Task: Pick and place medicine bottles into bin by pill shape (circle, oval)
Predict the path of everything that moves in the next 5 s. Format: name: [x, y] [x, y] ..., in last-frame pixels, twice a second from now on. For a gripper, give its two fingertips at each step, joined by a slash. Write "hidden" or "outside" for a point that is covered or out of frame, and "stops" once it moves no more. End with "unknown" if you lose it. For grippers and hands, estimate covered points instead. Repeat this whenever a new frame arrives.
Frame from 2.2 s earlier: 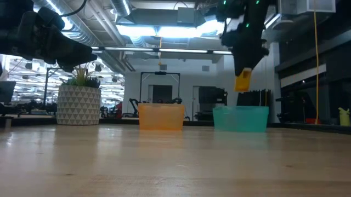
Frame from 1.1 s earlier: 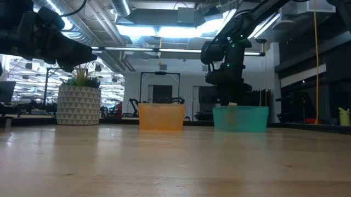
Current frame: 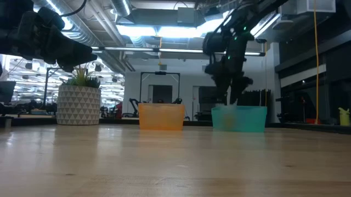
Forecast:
amber medicine bottle: hidden hidden hidden hidden hidden hidden hidden [303, 61] [250, 76] [243, 103] [238, 113]
robot's right gripper: [219, 102]/[231, 105] [258, 63]/[269, 70] outside outside outside outside outside [278, 43]/[292, 44] [242, 74]/[251, 74] [236, 95]/[246, 97] [231, 107]/[240, 108]

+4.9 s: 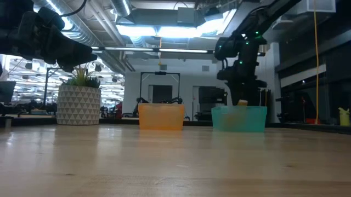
amber medicine bottle: [239, 112] [233, 118] stops
robot's right gripper: [235, 106]/[243, 108] [236, 110]/[244, 110] [234, 110]/[244, 110] [233, 98]/[243, 99] [276, 52]/[291, 58] outside outside outside outside outside outside

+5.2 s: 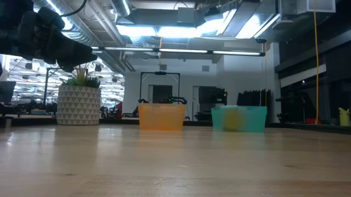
amber medicine bottle: hidden hidden hidden hidden [283, 76] [265, 86] [248, 101] [249, 109] [252, 112] [250, 115] [249, 119]
robot's right gripper: outside outside outside outside [322, 59]/[336, 64] [247, 79]/[259, 83] [243, 98]/[253, 99] [240, 103]/[251, 104] [242, 107]/[253, 109] [241, 107]/[254, 109] [243, 97]/[255, 98]

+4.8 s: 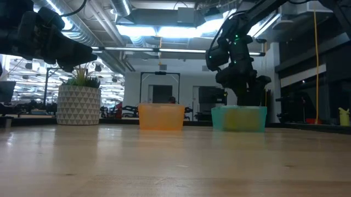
robot's right gripper: [243, 106]/[256, 108] [233, 68]/[241, 71] [231, 34]/[233, 44] [259, 44]/[255, 53] [281, 39]/[270, 50] [284, 44]/[271, 55] stops

